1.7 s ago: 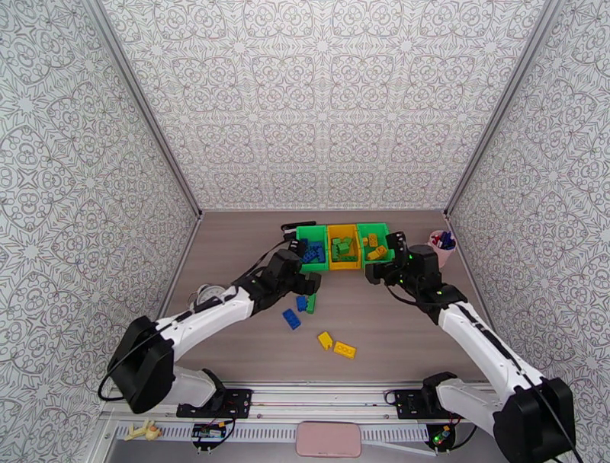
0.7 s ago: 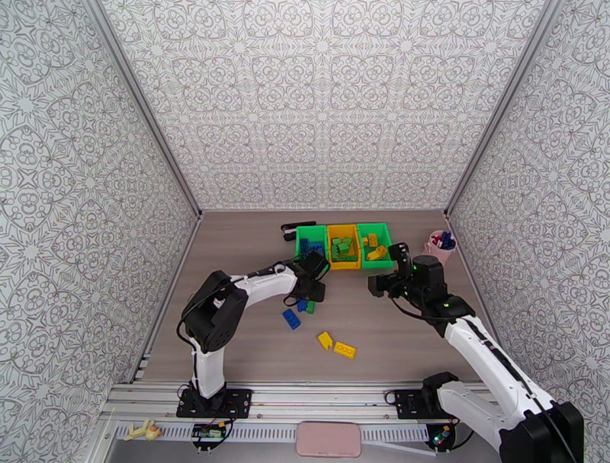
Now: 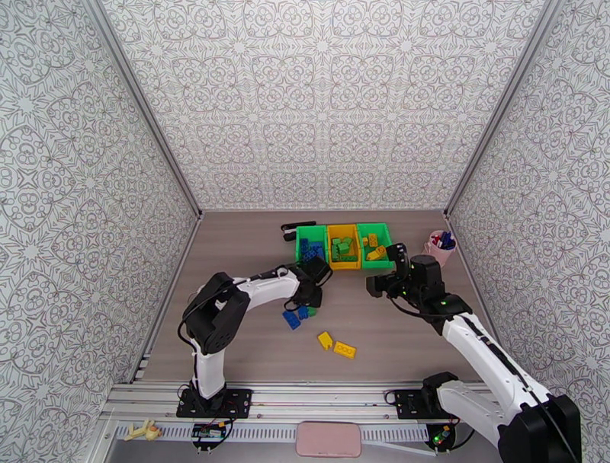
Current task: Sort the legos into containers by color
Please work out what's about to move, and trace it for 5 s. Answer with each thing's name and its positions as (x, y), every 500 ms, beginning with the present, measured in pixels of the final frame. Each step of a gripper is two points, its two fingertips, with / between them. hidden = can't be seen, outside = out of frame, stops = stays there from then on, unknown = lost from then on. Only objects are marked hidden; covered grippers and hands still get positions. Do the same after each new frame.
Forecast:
green lego brick: (312, 307) (315, 304) (318, 300) (320, 298) hidden hidden (350, 248) stops
left gripper: (306, 301)/(317, 304) (309, 299)/(321, 303) (312, 298)/(324, 301) (317, 290)/(330, 293) (331, 257)/(343, 260) (336, 239)/(353, 243) (318, 244)/(343, 251) (277, 262)/(306, 271) (248, 262)/(283, 266) (246, 264)/(281, 267) (250, 270)/(286, 275)
right gripper: (371, 286)/(398, 274) (371, 286)/(399, 275) (371, 286)/(399, 276) (371, 287)/(400, 276) (371, 286)/(401, 276) (372, 286)/(402, 275) (364, 293)/(392, 281) (343, 313)/(368, 297) (322, 340)/(340, 322) (314, 346)/(329, 333) (325, 333)/(337, 325)

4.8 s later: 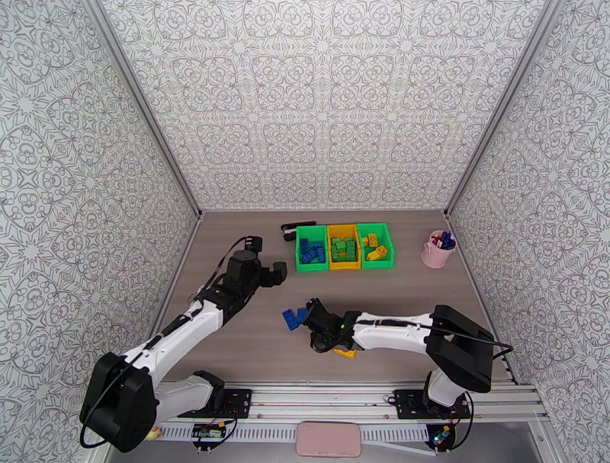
long yellow lego brick: (345, 350) (345, 350) (345, 350) (345, 350) (345, 350) (345, 350) (345, 350) (344, 351) (343, 354) (344, 349) (357, 313)
left gripper: (245, 265)/(280, 269) (258, 277)/(295, 284) (271, 289)/(309, 299) (282, 294)/(319, 309) (292, 295)/(326, 318) (313, 304)/(330, 344) (338, 320)/(333, 360) (346, 338)/(335, 363) (344, 344)/(336, 362) (344, 340)/(339, 355) (351, 306)/(356, 318)
right gripper: (317, 345)/(329, 336) (337, 314)/(349, 308) (356, 284)/(369, 279) (365, 258)/(378, 255) (366, 238)/(379, 236) (370, 242)/(400, 239) (379, 269)/(412, 265) (382, 283)/(416, 277) stops

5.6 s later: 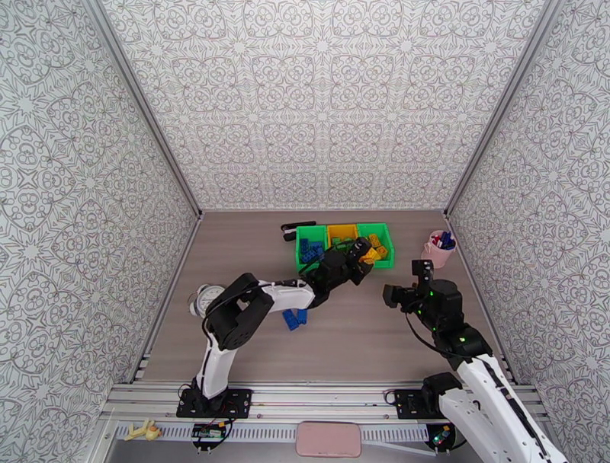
long yellow lego brick: (369, 257) (370, 243) (373, 243) stops
left gripper: (361, 253)/(369, 266) (361, 239)/(371, 249) (353, 239)/(368, 249) (344, 238)/(366, 250) (304, 257)/(332, 265) (257, 280)/(291, 285) (247, 290)/(280, 290) (237, 299)/(269, 295) (236, 302)/(269, 298) stops
right gripper: (388, 293)/(424, 290) (387, 294)/(424, 291) (385, 297)/(422, 292) (383, 300)/(420, 293) (354, 304)/(385, 294) (318, 310)/(341, 294) (307, 311)/(327, 300) (295, 313)/(313, 306) (295, 315)/(309, 312) stops

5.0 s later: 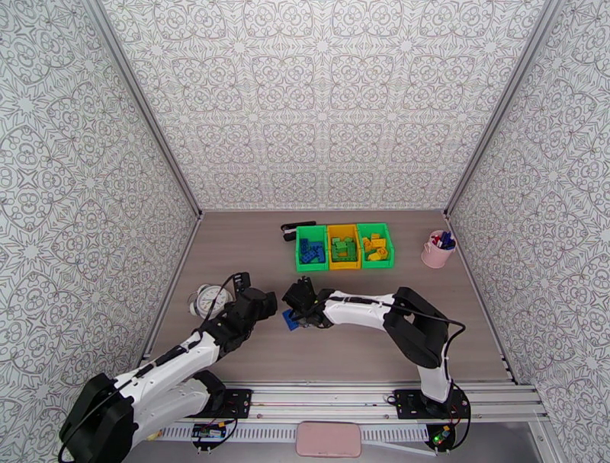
small blue lego brick: (305, 319) hidden hidden hidden (311, 249) (311, 249) (311, 249) (311, 249) hidden hidden hidden
left gripper: (239, 302)/(273, 299) (245, 301)/(277, 298) (251, 304)/(283, 301) (260, 308)/(289, 304) (279, 318)/(302, 310) (289, 322)/(311, 312) (292, 319)/(307, 312) (295, 300)/(307, 297) (294, 276)/(310, 276) (292, 257)/(314, 258) (280, 248)/(308, 249)
right gripper: (298, 318)/(312, 314) (303, 299)/(315, 295) (307, 273)/(320, 269) (302, 251)/(315, 247) (323, 259)/(349, 252) (340, 286)/(371, 280) (339, 285)/(370, 279) (338, 283)/(371, 279) (340, 284)/(373, 279) (342, 285)/(376, 280) (349, 283)/(384, 278)

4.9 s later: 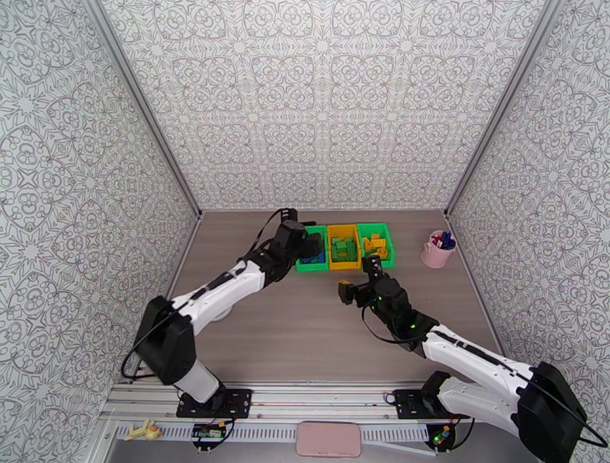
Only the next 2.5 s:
left gripper: (291, 242)/(316, 244) (237, 270)/(273, 270) (218, 275)/(256, 275) (209, 274)/(245, 274) (206, 271)/(243, 271) (206, 268)/(242, 268)
right gripper: (343, 287)/(377, 281) (372, 270)/(409, 265) (380, 264)/(419, 259) (384, 261)/(422, 256) (389, 265)/(427, 261) (395, 271)/(432, 269)

